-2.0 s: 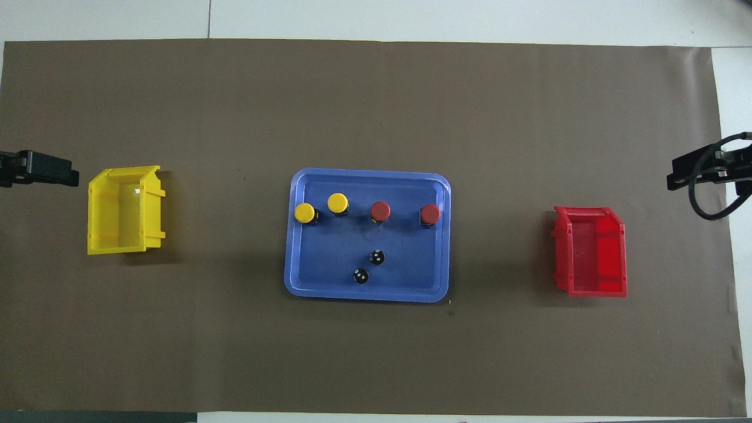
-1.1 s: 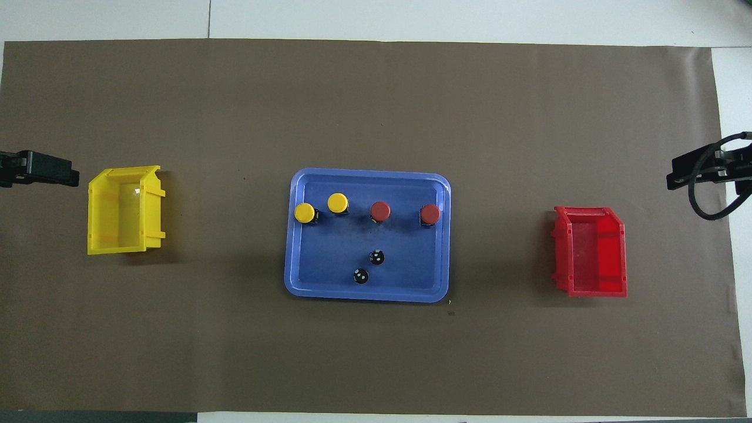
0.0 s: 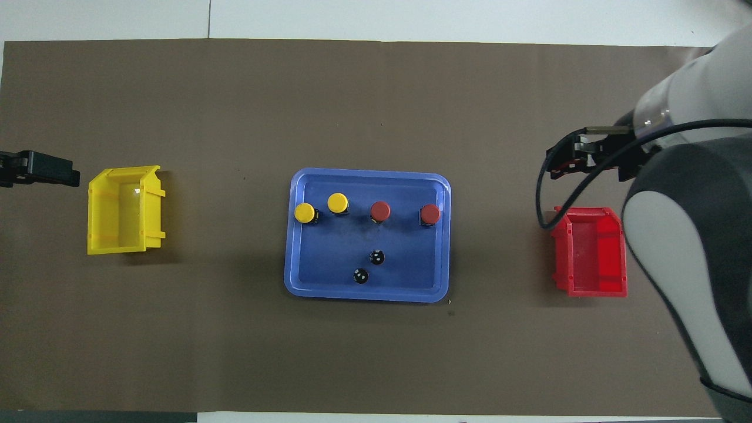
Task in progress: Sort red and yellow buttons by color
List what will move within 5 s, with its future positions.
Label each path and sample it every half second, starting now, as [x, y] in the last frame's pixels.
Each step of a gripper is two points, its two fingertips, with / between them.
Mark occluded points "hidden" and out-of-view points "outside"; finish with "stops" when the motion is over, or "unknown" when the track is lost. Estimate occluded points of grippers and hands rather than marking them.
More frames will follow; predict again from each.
red button: [430, 215] [430, 215] [430, 215] hidden hidden hidden hidden hidden [617, 246] [603, 259] [593, 266]
robot's left gripper: [72, 178]/[9, 179] [74, 178]/[12, 179] [74, 178]/[11, 179] [73, 178]/[11, 179] [74, 178]/[11, 179] [74, 179]/[12, 180] [78, 180]/[16, 180] [217, 180]/[162, 187] [323, 200]/[277, 207] [325, 206]/[284, 211] [318, 214]/[286, 218]
robot's right gripper: [614, 173]/[551, 171] [462, 190]/[414, 187] [449, 208]/[408, 207] [446, 211]/[413, 210] [447, 215]/[417, 215] [444, 214]/[418, 214] [440, 210]/[421, 210] [524, 193]/[502, 194] [634, 241]/[613, 244] [620, 257]/[601, 260] [609, 263]/[590, 266]

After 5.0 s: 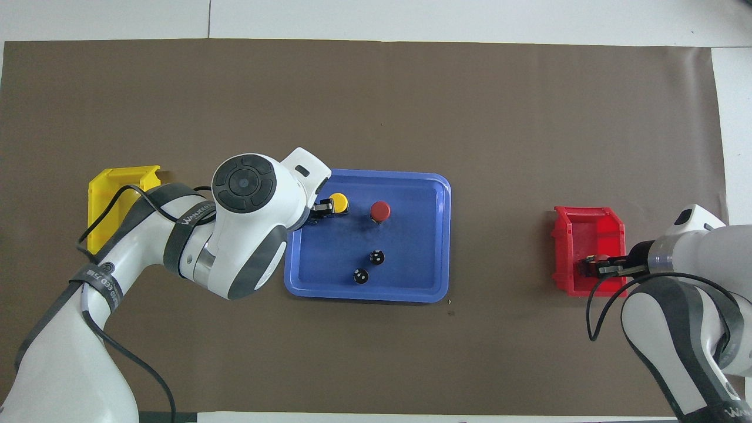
yellow button: hidden hidden hidden [197, 206] [121, 202] [113, 212] [119, 219] stops
robot's left gripper: [318, 214]/[286, 218] [312, 213]/[292, 216] [309, 216]/[290, 219] [202, 203]/[180, 205] [107, 200]/[84, 202] [106, 209]/[85, 211] [115, 216]/[95, 219] [124, 223]/[104, 225] [124, 214]/[89, 218] [81, 201]/[26, 202] [51, 197]/outside
robot's right gripper: [609, 263]/[590, 266] [605, 266]/[587, 269] [608, 264]/[584, 268] [617, 242]/[589, 247] [504, 184]/[465, 185] [410, 185]/[374, 187] [395, 196]/[362, 197] [394, 209]/[362, 211] [390, 209]/[368, 210] [405, 193]/[385, 194] [503, 196]/[481, 198]

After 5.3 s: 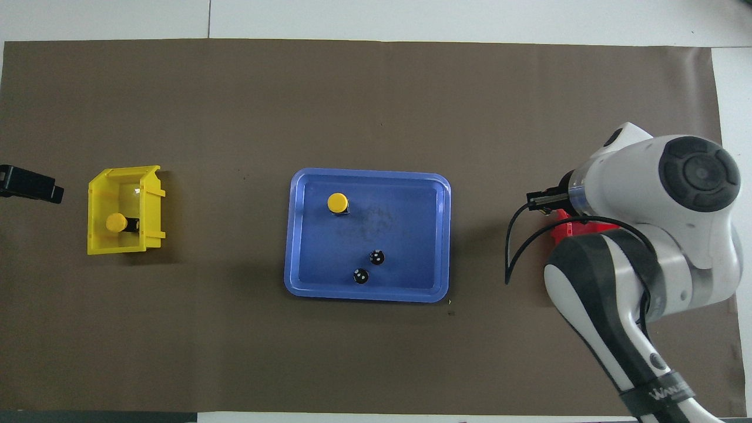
red button: hidden [597, 208] [596, 227] [595, 234] [591, 239] stops
yellow button: [338, 203] [338, 203] [338, 203] hidden hidden hidden hidden [116, 159] [100, 168] [114, 181] [121, 186]
robot's left gripper: [55, 194]/outside [188, 180]/[131, 180] [323, 196]/[274, 204] [353, 200]/[310, 209] [350, 199]/[318, 207] [342, 197]/[324, 202] [232, 167]/[210, 171] [98, 153]/[75, 154] [105, 164]/[83, 166] [113, 177]/[93, 180] [126, 184]/[107, 187]
robot's right gripper: [560, 197]/[538, 200] [608, 203]/[587, 204] [607, 223]/[588, 225] [604, 229]/[585, 231] [597, 235]/[579, 236] [604, 234]/[574, 237] [606, 235]/[575, 238] [630, 222]/[592, 227] [713, 203]/[652, 207] outside/[714, 183] outside/[722, 199]

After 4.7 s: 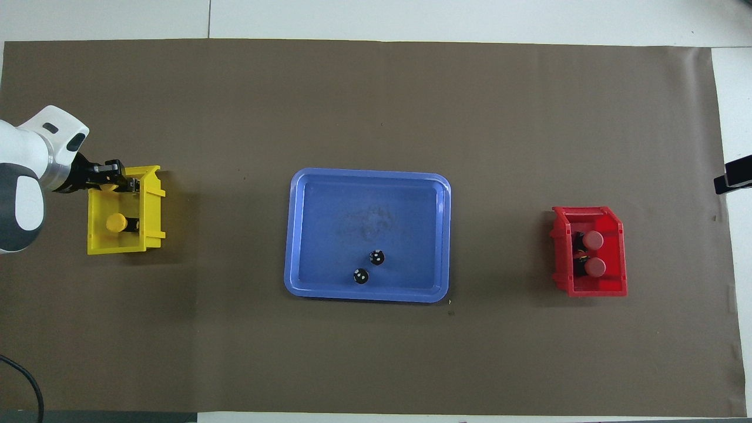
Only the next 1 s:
robot's left gripper: [119, 179]/[100, 183] [128, 183]/[104, 187] [122, 182]/[74, 184]
robot's right gripper: outside/[722, 185] outside/[720, 201] outside/[706, 203]

